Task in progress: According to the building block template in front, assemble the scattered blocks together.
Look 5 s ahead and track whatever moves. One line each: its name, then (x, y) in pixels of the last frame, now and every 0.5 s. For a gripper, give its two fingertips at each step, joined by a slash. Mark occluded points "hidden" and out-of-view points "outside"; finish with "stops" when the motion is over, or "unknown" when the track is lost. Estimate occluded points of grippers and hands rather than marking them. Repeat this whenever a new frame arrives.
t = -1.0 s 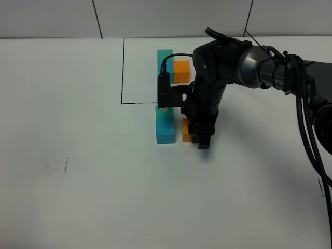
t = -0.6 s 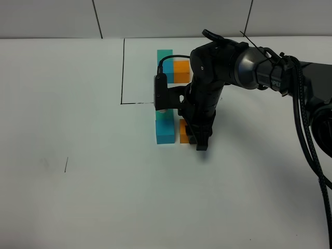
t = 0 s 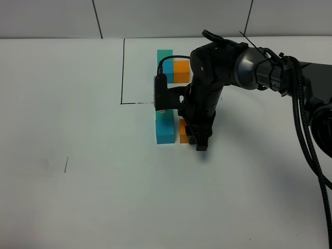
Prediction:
black robot gripper: (201, 149)/(200, 129) (200, 149)/(199, 129) (199, 149)/(198, 129) (197, 149)/(196, 129) (196, 150)/(195, 129) (196, 150)/(195, 130) (194, 150)/(193, 132) (191, 149)/(191, 141) (189, 144)/(189, 140) (223, 106)/(221, 102) (288, 85)/(285, 80)

